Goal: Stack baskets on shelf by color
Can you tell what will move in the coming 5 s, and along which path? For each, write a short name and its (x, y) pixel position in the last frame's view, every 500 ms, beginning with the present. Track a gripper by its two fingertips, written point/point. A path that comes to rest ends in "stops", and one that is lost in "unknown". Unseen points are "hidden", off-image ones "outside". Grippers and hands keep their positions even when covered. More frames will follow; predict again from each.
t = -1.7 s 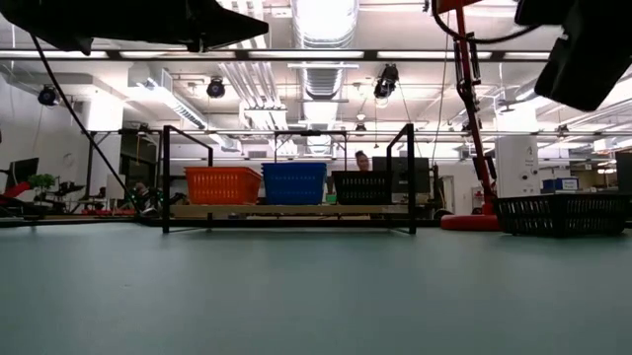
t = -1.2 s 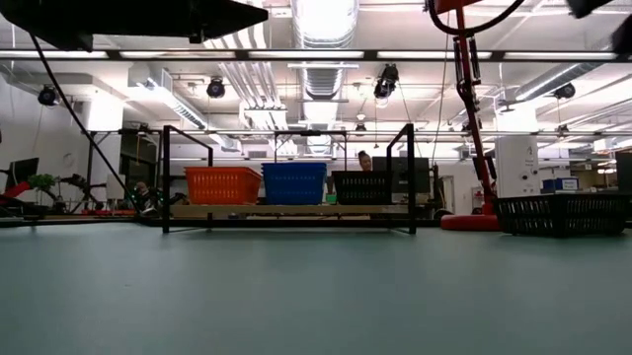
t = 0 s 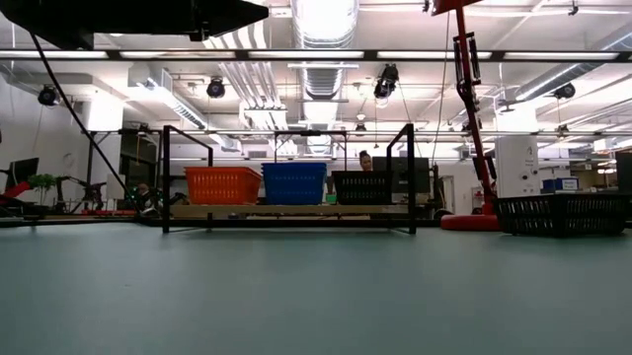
orange plastic basket: hidden hidden (602, 148) (392, 49) (268, 53) (253, 79) (234, 97) (231, 118) (232, 141) (228, 162) (224, 179)
robot's left gripper: (267, 12)/(267, 12) (266, 12)/(266, 12) outside outside outside outside outside outside outside stops
robot's right gripper: outside outside outside (366, 21)/(366, 21) (251, 36)/(251, 36) (231, 71)/(231, 71) (213, 94)/(213, 94) (214, 100)/(214, 100) (221, 126)/(221, 126) (219, 130)/(224, 130) (218, 87)/(221, 87)

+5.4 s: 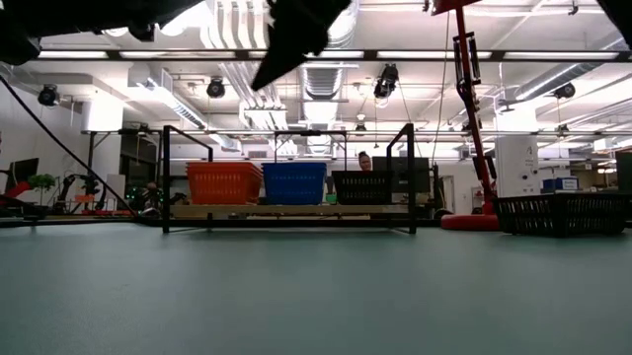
robot's left gripper: outside (240, 37)/(240, 37) (316, 31)/(316, 31) (253, 145)/(253, 145) (228, 177)/(228, 177) (222, 179)/(222, 179) (222, 178)/(222, 178) (238, 165)/(238, 165) (276, 84)/(276, 84) (262, 50)/(262, 50) (257, 39)/(257, 39)
robot's right gripper: (252, 88)/(252, 88) (305, 81)/(305, 81) (350, 27)/(350, 27) (394, 37)/(394, 37) (408, 50)/(408, 50) (411, 59)/(411, 59) (414, 64)/(414, 64) (437, 122)/(437, 122) (468, 153)/(468, 153) (497, 170)/(509, 171) (513, 226)/(527, 219)

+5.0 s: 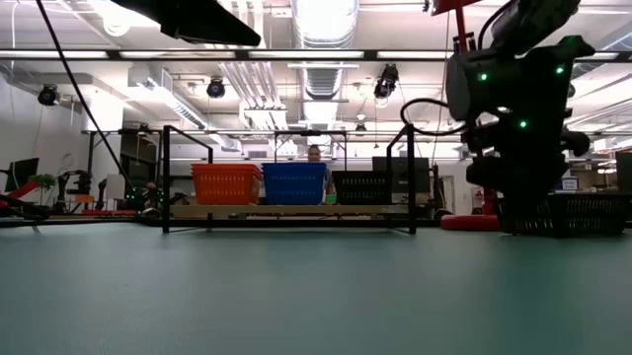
black plastic basket: (561, 215) (542, 164) (511, 124) (437, 131) (362, 137) (354, 160) (356, 180) (357, 183) stops
robot's left gripper: (257, 39)/(257, 39) (261, 31)/(261, 31) (258, 35)/(258, 35) (255, 33)/(255, 33) (253, 26)/(253, 26) (253, 26)/(253, 26) (253, 27)/(253, 27) (253, 27)/(253, 27) (253, 26)/(253, 26) (194, 26)/(194, 26) (167, 38)/(167, 38)
robot's right gripper: (513, 226)/(527, 219) (545, 215)/(545, 215) (497, 81)/(497, 81) (364, 74)/(364, 74) (350, 128)/(350, 128) (358, 161)/(358, 161) (370, 165)/(370, 161) (350, 164)/(350, 163) (380, 172)/(380, 172) (347, 119)/(347, 119) (393, 65)/(393, 65)

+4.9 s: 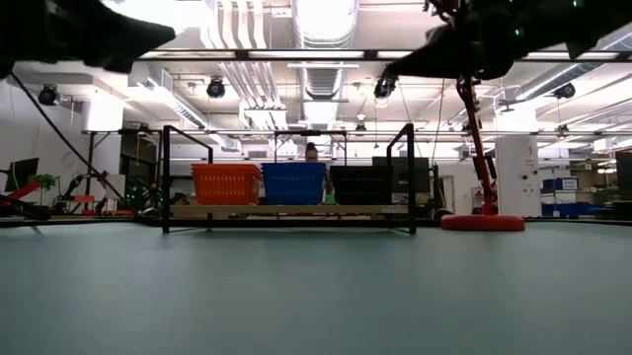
red desk lamp: (475, 118) (481, 118) (488, 118) (499, 118) stops
robot's left gripper: (174, 29)/(174, 29) (164, 58)/(164, 58) (151, 100)/(151, 100) (131, 88)/(131, 88) (133, 90)/(133, 90) stops
robot's right gripper: (381, 68)/(381, 68) (425, 73)/(425, 73) (439, 83)/(439, 83) (460, 83)/(460, 83) (477, 78)/(477, 78) (492, 54)/(492, 54) (491, 76)/(491, 76) stops

